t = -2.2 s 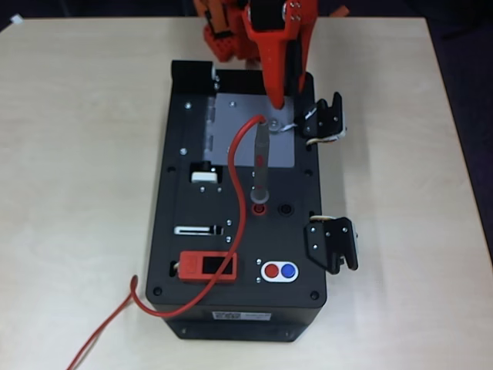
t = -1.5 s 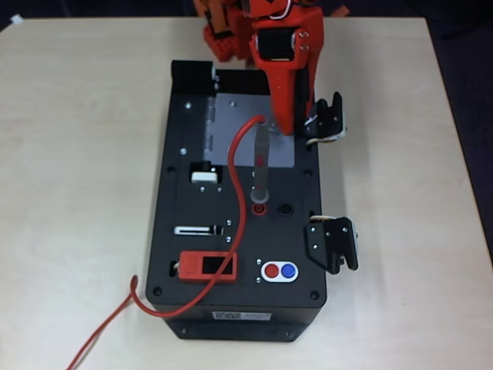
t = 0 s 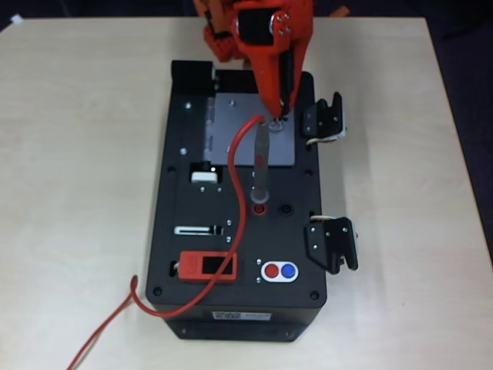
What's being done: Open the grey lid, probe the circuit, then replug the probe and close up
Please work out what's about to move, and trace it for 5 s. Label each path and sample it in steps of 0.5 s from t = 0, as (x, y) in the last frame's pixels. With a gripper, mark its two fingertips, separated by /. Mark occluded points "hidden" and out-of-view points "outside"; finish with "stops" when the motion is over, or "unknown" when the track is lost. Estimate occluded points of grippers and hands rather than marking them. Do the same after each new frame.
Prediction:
grey hinged lid: (253, 129) (247, 122) (242, 115) (215, 111) (183, 108) (177, 110) stops
red robot gripper: (277, 117)/(286, 113) (259, 101)/(268, 98) (242, 86)/(250, 83) (194, 78)/(203, 78) (139, 72)/(149, 75) (98, 88)/(128, 92) (105, 77)/(141, 84) (111, 67)/(154, 76) (143, 91)/(190, 99) (192, 140)/(241, 144) (228, 180)/(279, 180)

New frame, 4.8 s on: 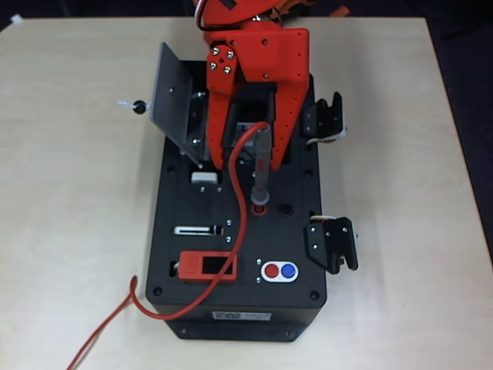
grey probe with red cable: (262, 169) (261, 165) (267, 163) (260, 165) (252, 162) (250, 156) (235, 156) (237, 126) (243, 89) (240, 65) (240, 55)
red robot gripper: (221, 169)/(272, 170) (239, 196)/(289, 194) (249, 207)/(286, 205) (254, 207)/(267, 207) (248, 204)/(263, 204) (245, 197)/(261, 197) (231, 196)/(247, 197) (231, 167)/(247, 168) (236, 132)/(252, 132) (232, 106)/(246, 106) (232, 96)/(246, 96)

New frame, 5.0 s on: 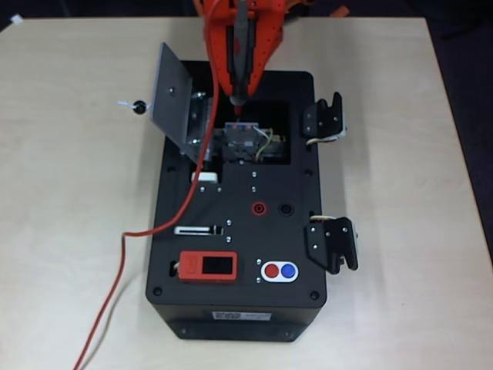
grey probe with red cable: (240, 55) (240, 58) (233, 63) (234, 63) (234, 68) (233, 74) (232, 79) (233, 81) (231, 74) (233, 74) (238, 81)
red robot gripper: (232, 96)/(246, 96) (231, 98)/(245, 98) (224, 101)/(238, 101) (225, 100)/(239, 101) (225, 105)/(239, 106) (224, 110)/(238, 111) (224, 115)/(237, 116) (224, 117)/(237, 118) (223, 112)/(237, 112) (224, 114)/(238, 115) (226, 124)/(243, 125)

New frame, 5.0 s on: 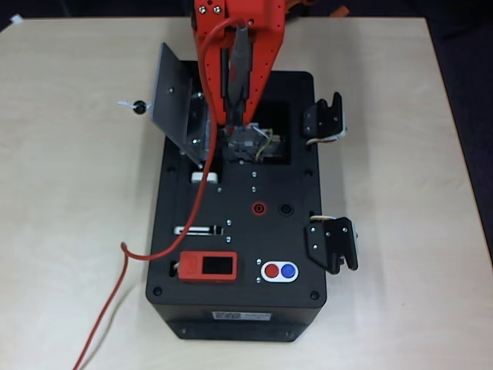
grey probe with red cable: (238, 81) (268, 133) (301, 144) (308, 147) (306, 154) (300, 156) (298, 152) (298, 151) (298, 151) (296, 156) (295, 161)
red robot gripper: (226, 124)/(243, 125) (260, 180)/(277, 180) (293, 193)/(310, 190) (300, 196)/(317, 192) (297, 200)/(314, 196) (292, 200)/(308, 197) (290, 197)/(307, 194) (290, 196)/(307, 193) (289, 196)/(306, 193) (289, 200)/(305, 197) (284, 204)/(304, 201)

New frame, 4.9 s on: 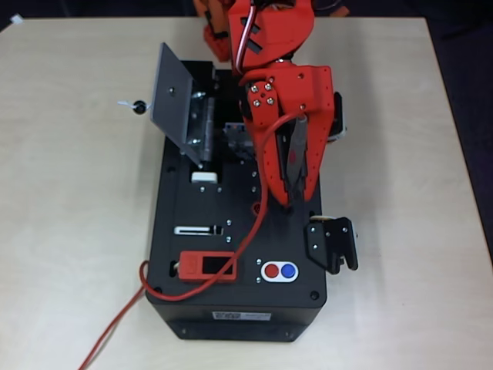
grey hinged lid: (178, 106) (178, 106) (178, 106) (178, 106) (178, 106) (178, 106) (178, 106) (178, 106) (179, 106) (188, 103) (212, 104)
red robot gripper: (287, 204)/(303, 201) (269, 205)/(304, 201) (251, 205)/(305, 200) (258, 191)/(304, 187) (282, 168)/(301, 165) (233, 125)/(250, 126) (183, 82)/(200, 87) (100, 86)/(113, 92) (73, 103)/(84, 107) (111, 126)/(121, 128) (149, 131)/(160, 134)

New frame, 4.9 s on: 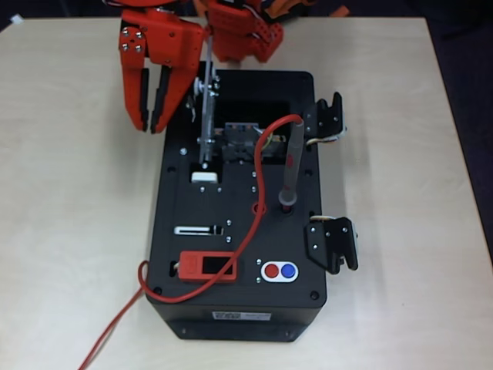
grey hinged lid: (207, 100) (232, 117) (253, 130) stops
red robot gripper: (143, 131)/(154, 133) (172, 133)/(184, 134) (195, 134)/(208, 135) (230, 99)/(244, 98) (276, 42)/(289, 40) outside outside outside outside outside outside

